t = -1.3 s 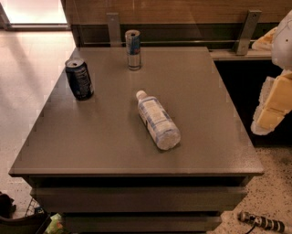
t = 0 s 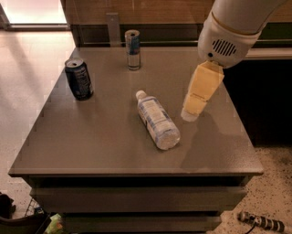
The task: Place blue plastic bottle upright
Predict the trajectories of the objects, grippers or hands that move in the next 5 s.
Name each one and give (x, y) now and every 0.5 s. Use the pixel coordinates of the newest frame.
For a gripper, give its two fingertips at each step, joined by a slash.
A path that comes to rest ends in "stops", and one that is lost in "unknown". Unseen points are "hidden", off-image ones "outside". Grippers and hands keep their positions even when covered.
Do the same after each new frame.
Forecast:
clear plastic bottle with blue and white label: (158, 121) (158, 121) (158, 121) (158, 121) (158, 121) (158, 121) (160, 118) (162, 118) (165, 113) (169, 106) (174, 98)
robot gripper with yellow fingers: (187, 118)/(205, 53) (169, 116)/(206, 66) (156, 112)/(209, 79) (146, 113)/(209, 90) (136, 120)/(196, 98) (130, 128)/(186, 106) (140, 131)/(177, 114) (146, 128)/(174, 112) (151, 122)/(175, 107) (154, 115)/(179, 101) (158, 108)/(182, 94)

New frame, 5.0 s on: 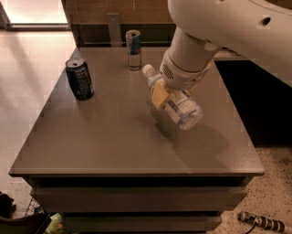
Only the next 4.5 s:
clear plastic bottle with blue and white label: (174, 98) (177, 88) (180, 79) (174, 81) (172, 86) (173, 92) (176, 95) (175, 95) (174, 96) (171, 95)
robot gripper with yellow fingers: (158, 108)/(182, 94) (161, 97)/(179, 82) (164, 86)/(175, 71) (159, 89)/(171, 75) (159, 96)/(170, 80) (160, 103)/(171, 85) (163, 106)/(174, 90) (162, 106)/(173, 90) (161, 106)/(172, 90) (157, 112)/(170, 89)

